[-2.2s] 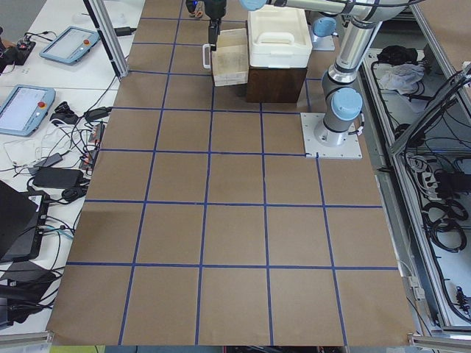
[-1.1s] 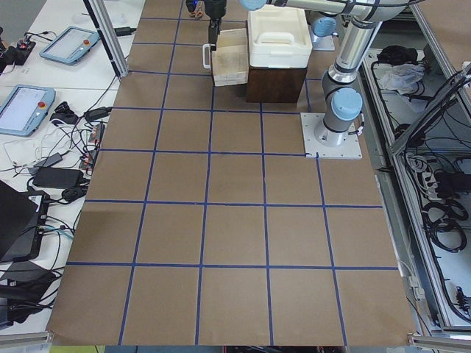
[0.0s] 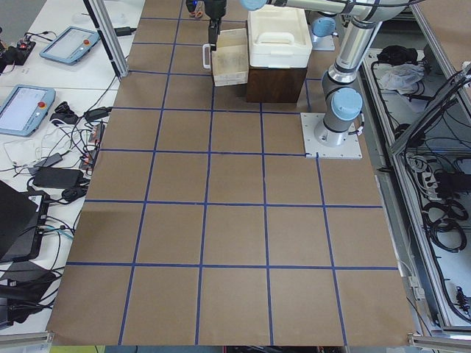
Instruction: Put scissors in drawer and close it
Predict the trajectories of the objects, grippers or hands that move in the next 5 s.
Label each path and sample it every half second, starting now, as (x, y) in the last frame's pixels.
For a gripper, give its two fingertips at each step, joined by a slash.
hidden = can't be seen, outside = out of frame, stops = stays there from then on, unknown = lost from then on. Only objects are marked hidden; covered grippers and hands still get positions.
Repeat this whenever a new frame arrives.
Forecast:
robot's right gripper: outside outside outside outside outside outside (216, 1)/outside (211, 6)/(198, 3) (207, 7)/(194, 5) (206, 9)/(193, 7) (205, 11)/(195, 9)

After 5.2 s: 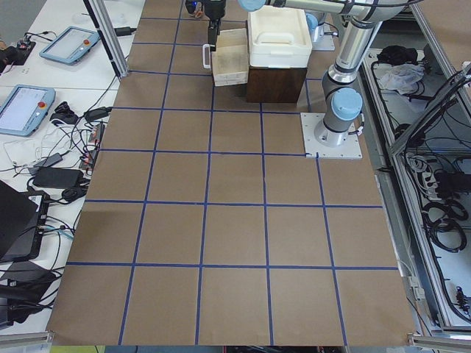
orange-handled scissors: (197, 10) hidden hidden hidden hidden (206, 14) (215, 27) (224, 40) (231, 50) (231, 54) (231, 56)
robot's right gripper: (203, 10)/(196, 9) (201, 10)/(196, 10) (200, 3)/(195, 3) outside (206, 2)/(200, 2) (214, 16)/(208, 16) (225, 31)/(219, 32) (232, 40)/(227, 41) (234, 46)/(228, 48) (234, 51)/(229, 52) (235, 51)/(229, 53)

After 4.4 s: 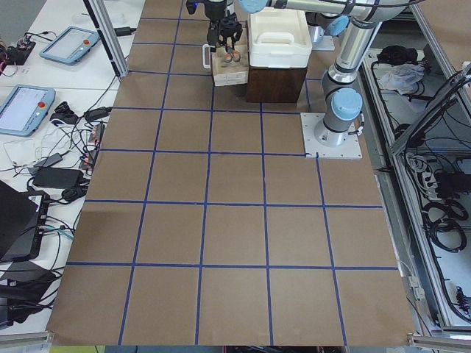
robot's left gripper: (214, 52)/(217, 37) (213, 52)/(217, 37) (214, 52)/(217, 37) (213, 52)/(216, 37) (206, 52)/(209, 37) (191, 50)/(193, 36) (180, 61)/(183, 48) (183, 66)/(187, 53) (185, 67)/(189, 55) (189, 67)/(194, 56) (195, 67)/(199, 56)
robot's right gripper: (234, 50)/(229, 51) (235, 51)/(229, 53) (236, 46)/(224, 49) (227, 29)/(210, 24) (215, 14)/(206, 4) (209, 3)/outside outside outside outside stops

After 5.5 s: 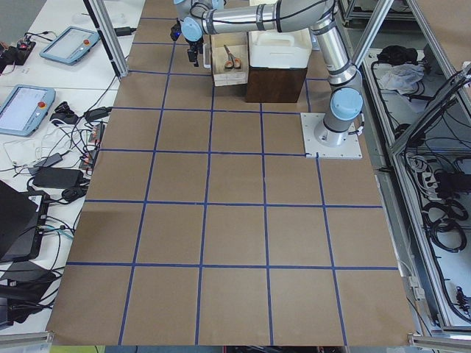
orange-handled scissors: (232, 59) (234, 58) (237, 57) (239, 57) (242, 57) (246, 57) (249, 57) (249, 57) hidden hidden hidden
wooden drawer with white handle: (229, 57) (232, 56) (234, 55) (237, 55) (240, 55) (244, 54) (247, 54) (247, 54) (249, 54) (251, 54) (253, 54)
robot's left gripper: (197, 66)/(202, 55) (200, 65)/(205, 53) (202, 65)/(207, 53) (205, 65)/(209, 53) (209, 65)/(213, 53) (213, 65)/(217, 53) (217, 65)/(221, 53) (213, 68)/(217, 55) (211, 70)/(215, 58) (216, 70)/(221, 58) (221, 70)/(226, 58)

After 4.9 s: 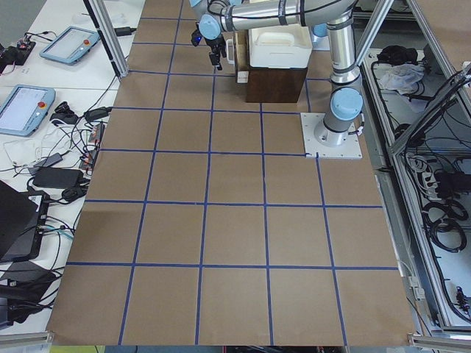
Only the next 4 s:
wooden drawer with white handle: (252, 54) (257, 54) (259, 54) (261, 54) stops
robot's left gripper: (221, 70)/(225, 58) (226, 70)/(230, 58) (230, 69)/(234, 58) (232, 70)/(236, 58) (233, 69)/(237, 57) (225, 60)/(228, 47) (221, 52)/(221, 37) (227, 50)/(225, 35) (228, 52)/(225, 36)

